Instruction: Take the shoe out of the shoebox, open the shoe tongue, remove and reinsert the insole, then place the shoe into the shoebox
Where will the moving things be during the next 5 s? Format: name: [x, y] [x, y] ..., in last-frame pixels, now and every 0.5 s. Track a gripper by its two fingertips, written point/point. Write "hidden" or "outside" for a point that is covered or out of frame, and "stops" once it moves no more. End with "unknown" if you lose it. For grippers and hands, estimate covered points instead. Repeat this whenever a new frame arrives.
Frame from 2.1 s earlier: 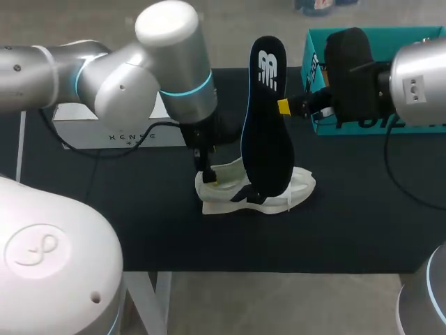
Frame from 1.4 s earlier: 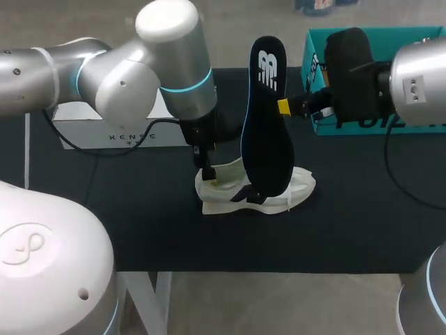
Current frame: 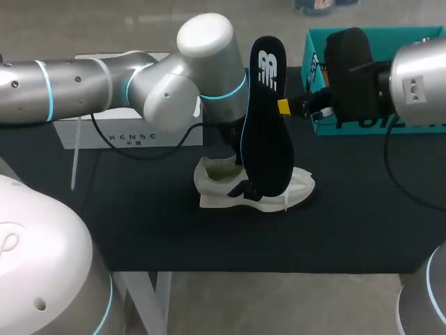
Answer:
white sneaker: [252, 184] [256, 173] [259, 163] [261, 157] [264, 158] [267, 161] [266, 159] [267, 160] stops
black and blue insole: [268, 119] [268, 119] [268, 119] [268, 119] [268, 119] [268, 119] [268, 119] [268, 119] [268, 119] [274, 113] [289, 94]
robot's left gripper: [249, 161]/[249, 162] [257, 147]/[257, 148] [257, 146]/[256, 147] [265, 139]/[263, 140] [266, 143]/[265, 144] [270, 152]/[268, 152] [270, 144]/[268, 144] [268, 148]/[267, 147] [286, 125]/[264, 126] [292, 76]/[259, 89] [292, 55]/[261, 74]
robot's right gripper: [280, 107]/[280, 107] [280, 107]/[280, 107] [280, 107]/[280, 107] [280, 107]/[280, 107] [280, 107]/[280, 107] [280, 107]/[280, 107] [280, 107]/[280, 107] [280, 107]/[280, 107] [280, 107]/[280, 107] [280, 107]/[280, 107] [307, 79]/[307, 79]

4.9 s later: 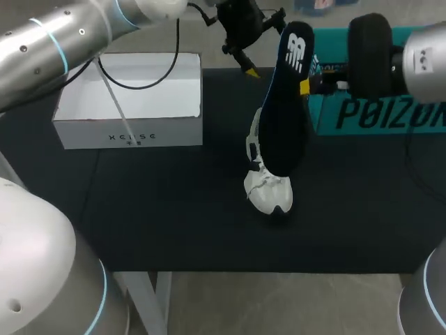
black and blue insole: [286, 102] [294, 78] [298, 70] [302, 58] [287, 53] [275, 52] [269, 55] [271, 58] [271, 58] [269, 54] [269, 47]
robot's left gripper: [292, 57]/[261, 75] [284, 50]/[256, 72] [275, 47]/[249, 69] [273, 37]/[255, 61] [271, 40]/[260, 66] [271, 48]/[266, 65] [273, 57]/[272, 59] [273, 60]/[272, 61] [273, 63]/[272, 64] [269, 58]/[269, 59] [271, 57]/[271, 58]
robot's right gripper: [301, 89]/[301, 89] [309, 59]/[310, 59] [324, 51]/[324, 52] [324, 43]/[324, 43] [301, 34]/[301, 34] [287, 36]/[287, 36] [287, 34]/[287, 34] [295, 18]/[313, 33] [284, 1]/[314, 26] [299, 4]/[323, 34] [306, 6]/[328, 37]

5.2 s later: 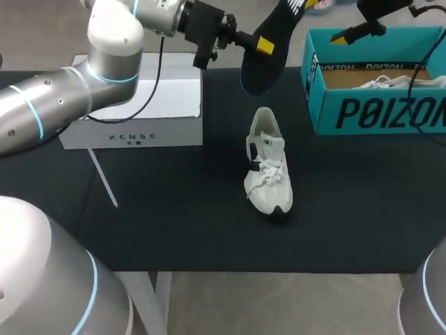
black and blue insole: [269, 43] [268, 40] [268, 32] [269, 27] [269, 23] [269, 20] [266, 21] [264, 23] stops
robot's left gripper: [272, 51]/[272, 51] [271, 49]/[271, 49] [268, 39]/[268, 38] [269, 34]/[269, 33] [264, 38]/[264, 37] [268, 28]/[268, 27] [269, 26]/[268, 25] [268, 31]/[268, 31] [263, 30]/[263, 29] [264, 31]/[263, 31] [265, 27]/[264, 28]
robot's right gripper: [306, 7]/[328, 38] [309, 6]/[330, 38] [309, 9]/[330, 41] [314, 11]/[334, 43] [321, 16]/[342, 48] [318, 19]/[339, 51] [317, 19]/[338, 51] [316, 20]/[337, 52] [317, 26]/[337, 58] [317, 33]/[337, 65] [319, 34]/[339, 66]

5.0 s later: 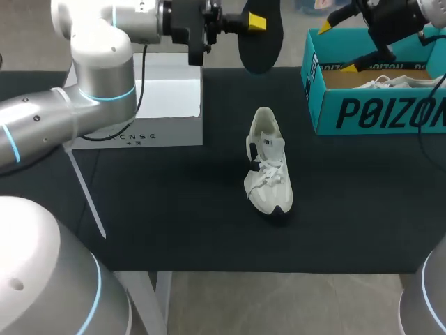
black and blue insole: [262, 22] [263, 19] [266, 19] [268, 20] [265, 24] [264, 29] [264, 37] [266, 43] [267, 46] [275, 61] [281, 68]
robot's left gripper: [265, 27]/[264, 28] [265, 26]/[264, 28] [263, 23]/[263, 26] [266, 19]/[266, 22] [265, 18]/[265, 20] [263, 17]/[263, 19] [263, 17]/[263, 17] [265, 24]/[265, 23] [265, 32]/[264, 30] [275, 44]/[275, 43] [280, 51]/[280, 49]
robot's right gripper: [319, 34]/[339, 66] [319, 35]/[340, 67] [319, 37]/[339, 69] [318, 40]/[339, 71] [317, 42]/[338, 74] [318, 42]/[339, 74] [316, 41]/[337, 73] [318, 40]/[339, 72] [311, 29]/[339, 54] [288, 33]/[324, 47] [271, 41]/[311, 45]

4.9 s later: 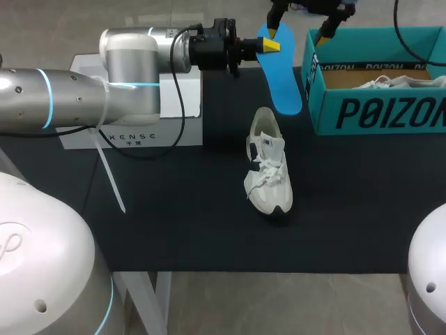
black and blue insole: [280, 68] [283, 69] [282, 68] [281, 70] [280, 71] [279, 69] [259, 57] [259, 56] [261, 57] stops
robot's left gripper: [279, 50]/[279, 48] [283, 52]/[283, 51] [282, 52]/[282, 50] [282, 53]/[282, 51] [280, 53]/[280, 52] [280, 54]/[280, 53] [253, 36]/[253, 35] [259, 39]/[259, 37] [260, 39]/[260, 37] [263, 40]/[263, 38] [263, 42]/[263, 40]
robot's right gripper: [272, 36]/[312, 43] [265, 43]/[306, 43] [260, 49]/[301, 50] [261, 51]/[302, 53] [260, 50]/[301, 53] [258, 47]/[298, 51] [291, 18]/[327, 34] [309, 10]/[333, 36] [323, 26]/[331, 60] [318, 21]/[310, 51] [320, 20]/[312, 51]

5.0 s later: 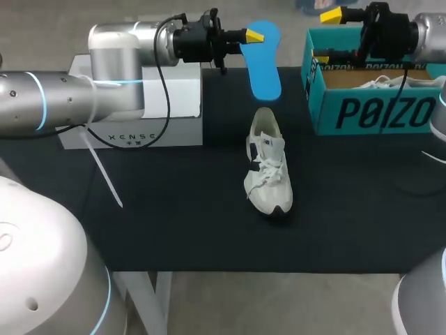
black and blue insole: [262, 59] [262, 59] [262, 59] [268, 41] [269, 31] [273, 22] [272, 13] [275, 3] hidden hidden [289, 3]
robot's left gripper: [263, 42]/[263, 40] [263, 42]/[263, 40] [263, 42]/[263, 40] [270, 23]/[270, 22] [272, 12]/[272, 12] [276, 3]/[276, 3] [276, 2]/[276, 3] outside outside outside outside

